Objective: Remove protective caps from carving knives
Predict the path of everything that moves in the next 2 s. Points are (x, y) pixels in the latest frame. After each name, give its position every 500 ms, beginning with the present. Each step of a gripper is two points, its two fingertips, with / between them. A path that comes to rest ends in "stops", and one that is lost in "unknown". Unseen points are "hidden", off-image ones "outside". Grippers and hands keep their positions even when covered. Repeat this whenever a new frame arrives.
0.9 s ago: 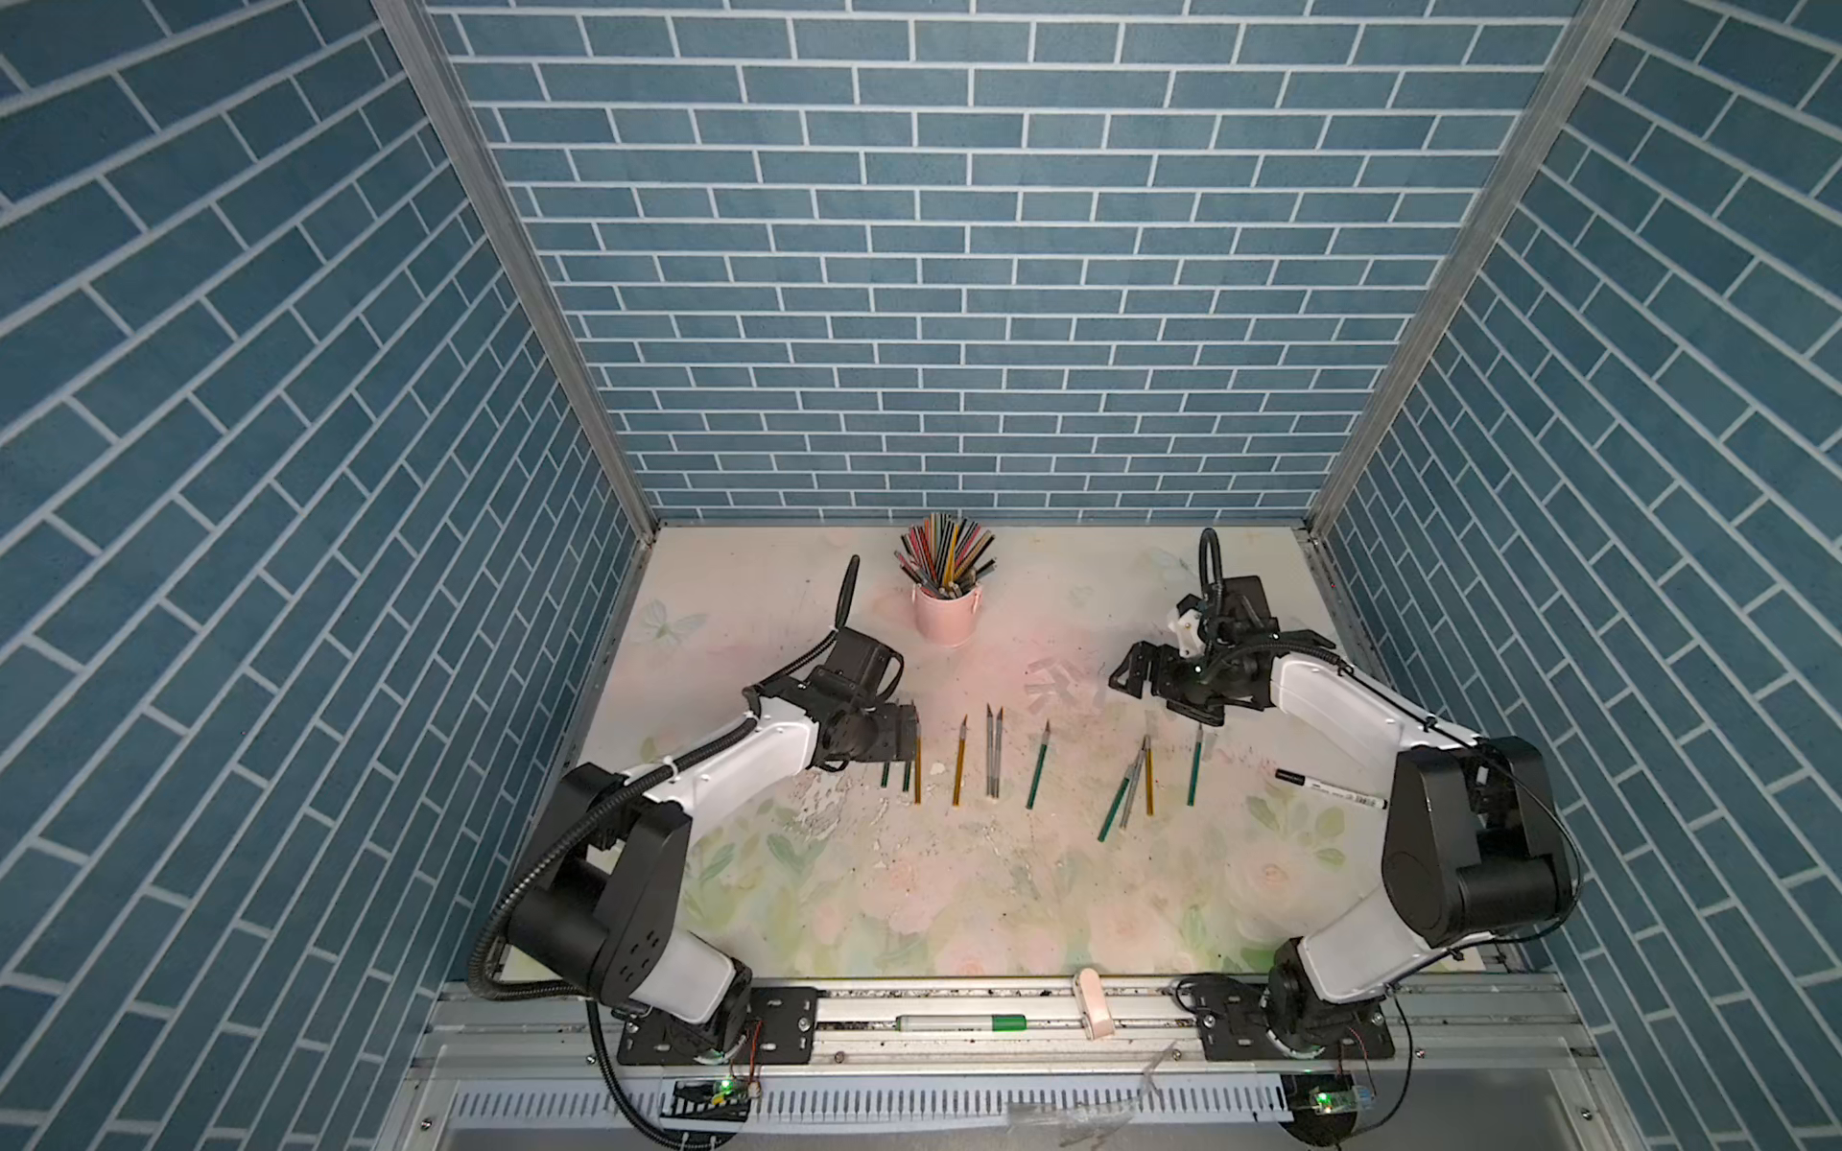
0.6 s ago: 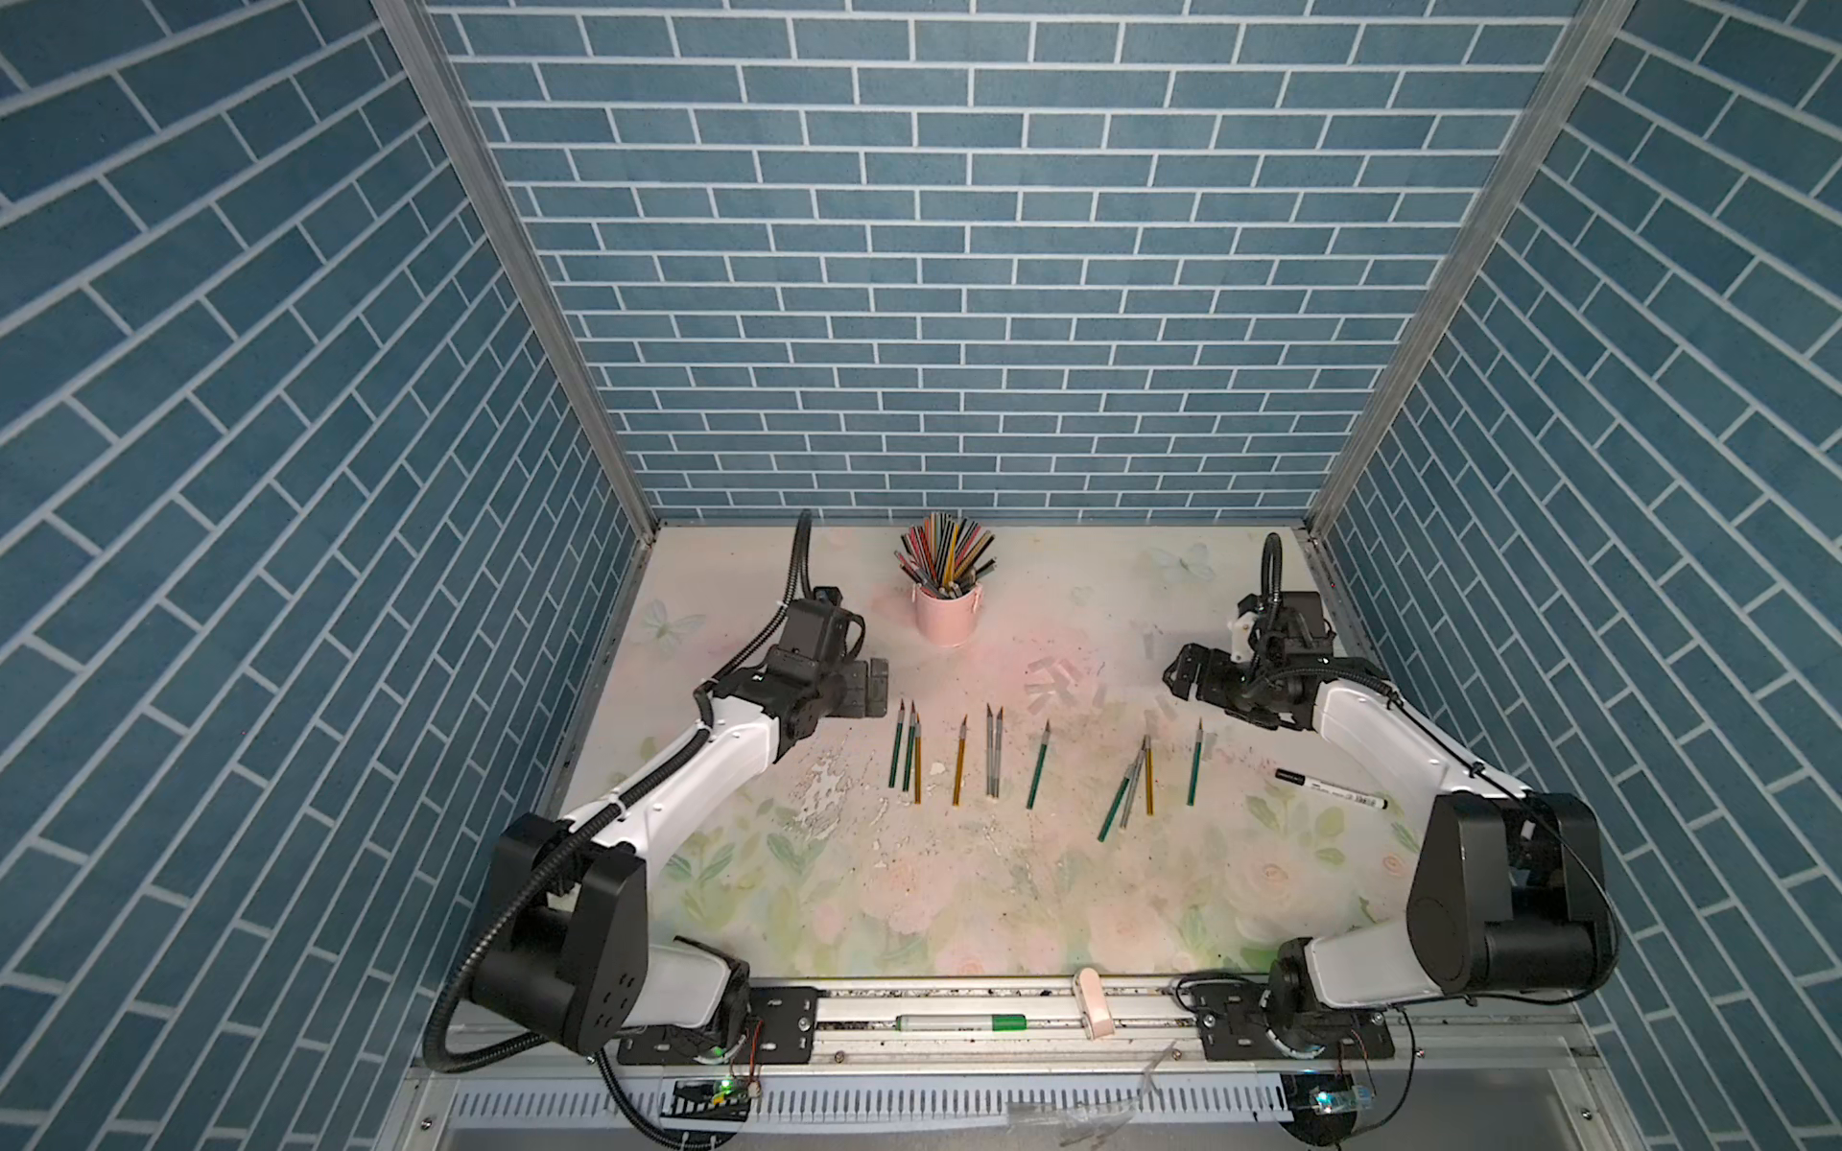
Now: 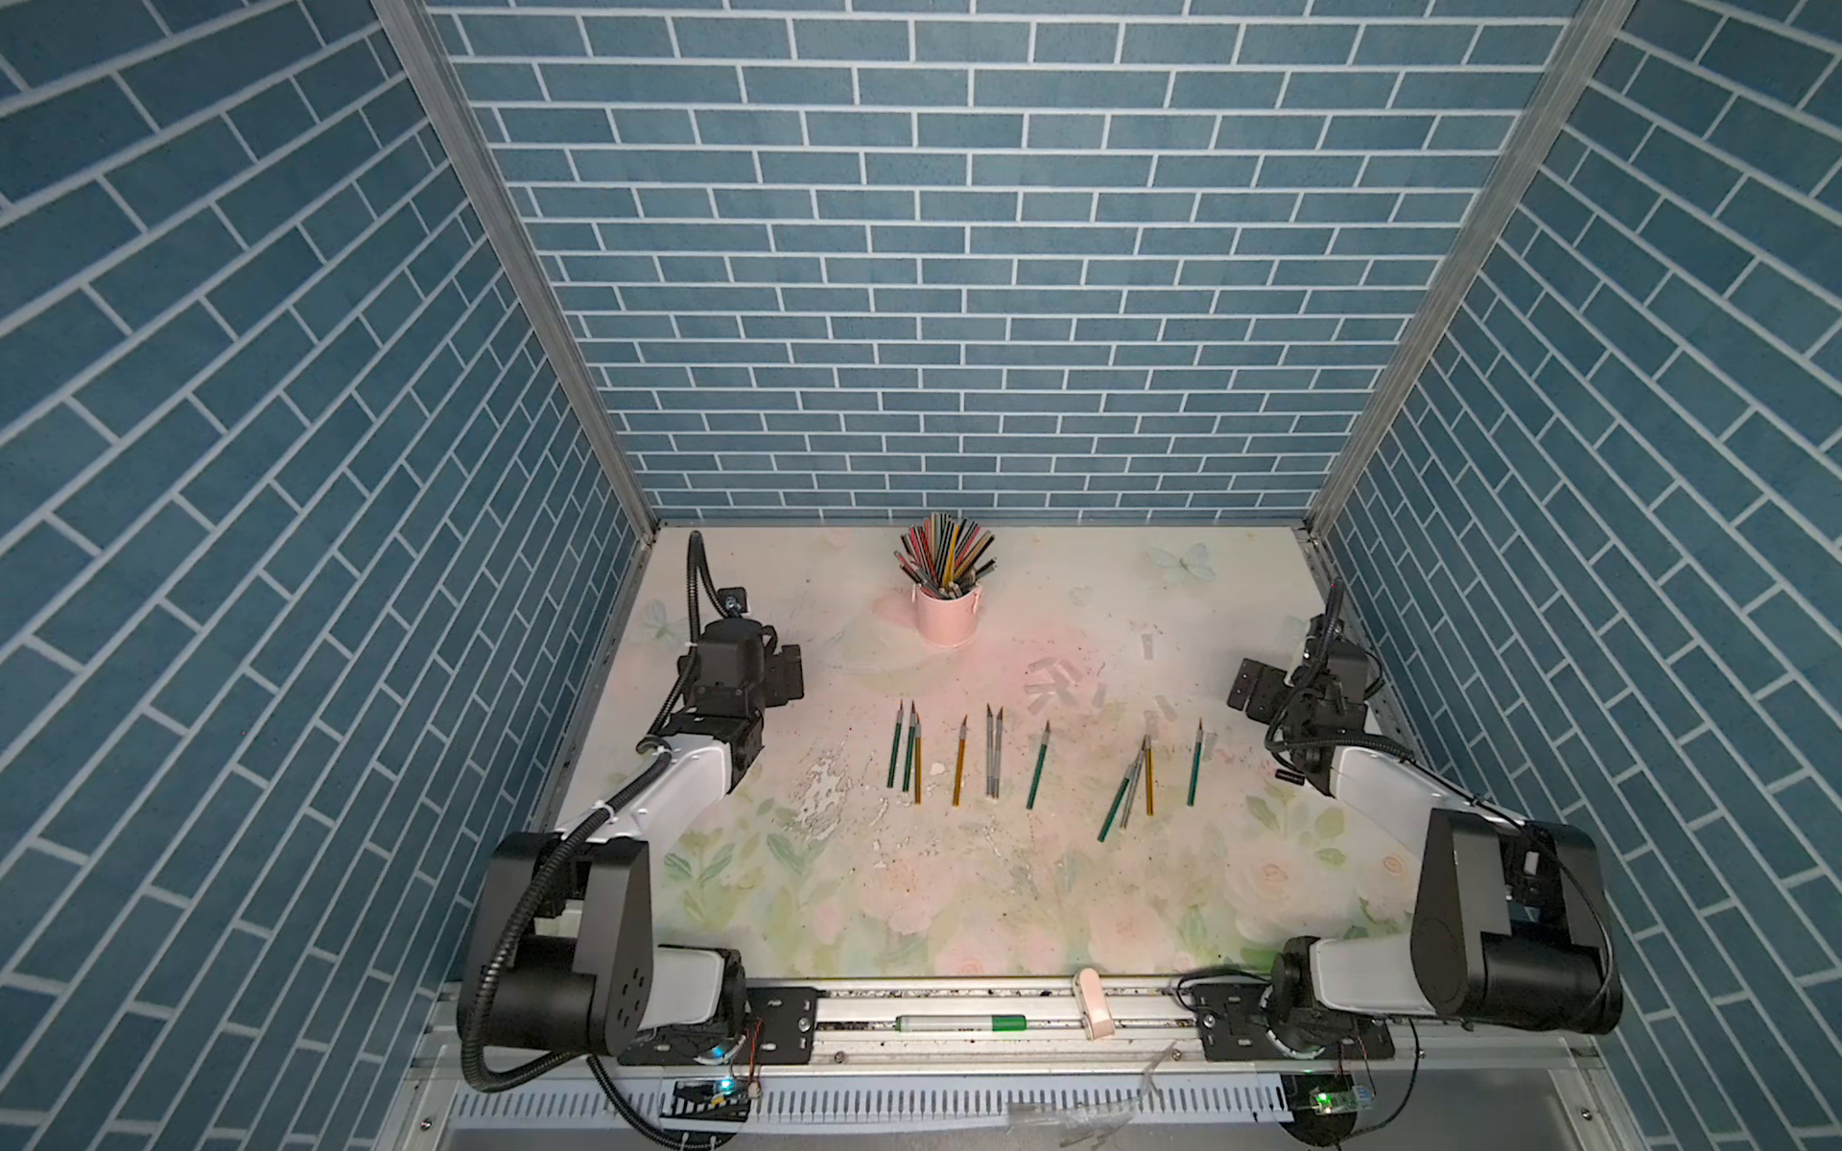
left gripper: (743, 601)/(725, 601) (737, 619)/(719, 619) (749, 633)/(729, 633) stops

